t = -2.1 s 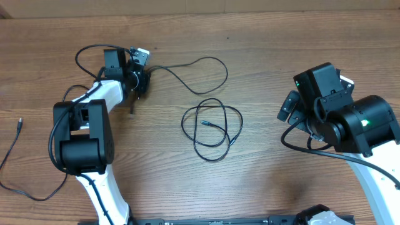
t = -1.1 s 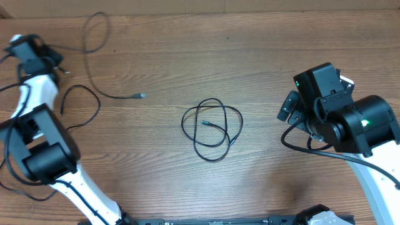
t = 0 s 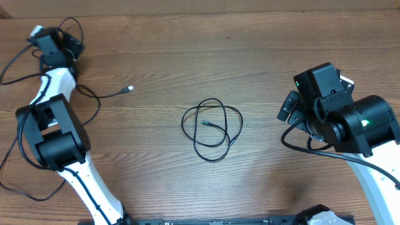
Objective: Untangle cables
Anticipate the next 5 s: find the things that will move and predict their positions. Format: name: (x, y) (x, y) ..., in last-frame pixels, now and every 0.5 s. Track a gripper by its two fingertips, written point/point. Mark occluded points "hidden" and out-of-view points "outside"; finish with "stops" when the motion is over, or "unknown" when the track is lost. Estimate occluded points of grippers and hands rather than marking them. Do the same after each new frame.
short black USB cable: (80, 63) (77, 64) (75, 65) (73, 65) (72, 65) (72, 64) stops
robot's left gripper: (61, 56)/(76, 39) (84, 64)/(104, 47) (125, 81)/(136, 58) (119, 101)/(138, 80) (112, 98)/(129, 79) (112, 80)/(118, 73) (83, 69)/(87, 63) (82, 51)/(82, 51) (99, 73)/(99, 73) (106, 93)/(106, 93) (95, 82)/(95, 81)

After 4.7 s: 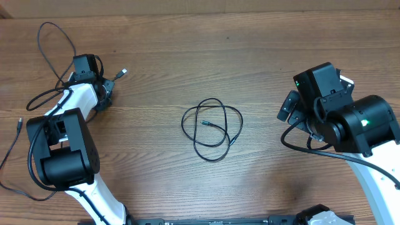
long thin black cable: (49, 144) (49, 144) (49, 144) (49, 144) (49, 144) (49, 144) (49, 144) (41, 154) (17, 169) (31, 160) (31, 160)
robot's left gripper: (103, 95)/(103, 95) (92, 76)/(92, 76) (85, 69)/(85, 69) (47, 22)/(47, 22) (63, 95)/(72, 78) (78, 101)/(89, 92) (97, 97)/(97, 97) (73, 100)/(73, 100) (14, 141)/(14, 141) (19, 152)/(18, 119) (34, 195)/(39, 164)

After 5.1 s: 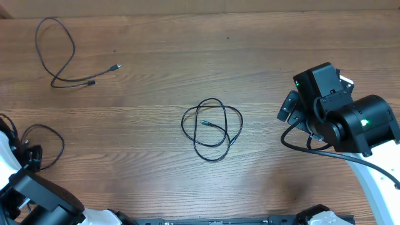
long thin black cable: (31, 160) (31, 160) (31, 160) (31, 161) (34, 154) (41, 132) (43, 124) stops
coiled black cable with silver plugs: (212, 128) (212, 128) (212, 128) (212, 128) (212, 128) (212, 128) (212, 128) (212, 128) (212, 128) (208, 127) (184, 121)
robot's left gripper: (35, 202)/(38, 172) (45, 195)/(25, 174) (48, 198)/(30, 180) (38, 193)/(24, 181) (29, 182)/(28, 182) (25, 130)/(24, 125) (15, 145)/(12, 112) (79, 92)/(99, 69) (151, 85)/(182, 91) (180, 110)/(207, 117) (190, 120)/(196, 120)

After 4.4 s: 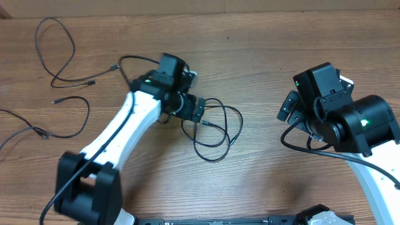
coiled black cable with silver plugs: (212, 128) (189, 122) (166, 116) (143, 110) (132, 116) (136, 121) stops
robot's left gripper: (177, 107)/(204, 114) (184, 119)/(202, 121) (160, 112)/(160, 112) (128, 106)/(128, 106) (110, 117)/(110, 117) (114, 136)/(123, 127) (86, 144)/(109, 120) (74, 130)/(99, 102) (72, 162)/(99, 133) (75, 170)/(102, 141) (75, 170)/(102, 141)
robot's right gripper: (290, 109)/(327, 127) (290, 109)/(327, 127) (290, 109)/(327, 127) (290, 109)/(327, 127) (290, 109)/(327, 127) (290, 109)/(327, 127) (290, 109)/(327, 127) (290, 109)/(327, 127) (290, 109)/(327, 127) (295, 111)/(332, 129) (344, 123)/(377, 153)

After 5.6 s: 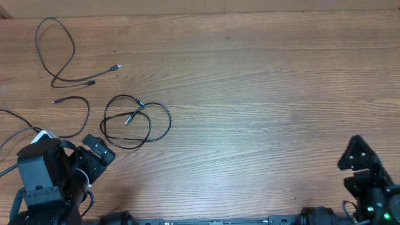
robot's left gripper: (75, 170)/(102, 141) (75, 170)/(102, 141) (75, 170)/(102, 141) (75, 170)/(102, 141) (75, 170)/(102, 141) (79, 168)/(108, 141) (80, 182)/(111, 161) (78, 188)/(108, 173) (96, 140)/(128, 133) (108, 133)/(140, 130) (108, 132)/(142, 132)
robot's right gripper: (357, 140)/(377, 167) (322, 118)/(345, 127) (310, 118)/(333, 124) (303, 122)/(331, 128) stops

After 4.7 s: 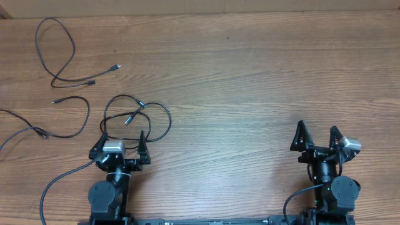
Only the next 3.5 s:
robot's right gripper: (302, 122)/(332, 127) (302, 122)/(332, 127) (302, 122)/(332, 127) (303, 123)/(333, 127) (297, 125)/(332, 125) stops

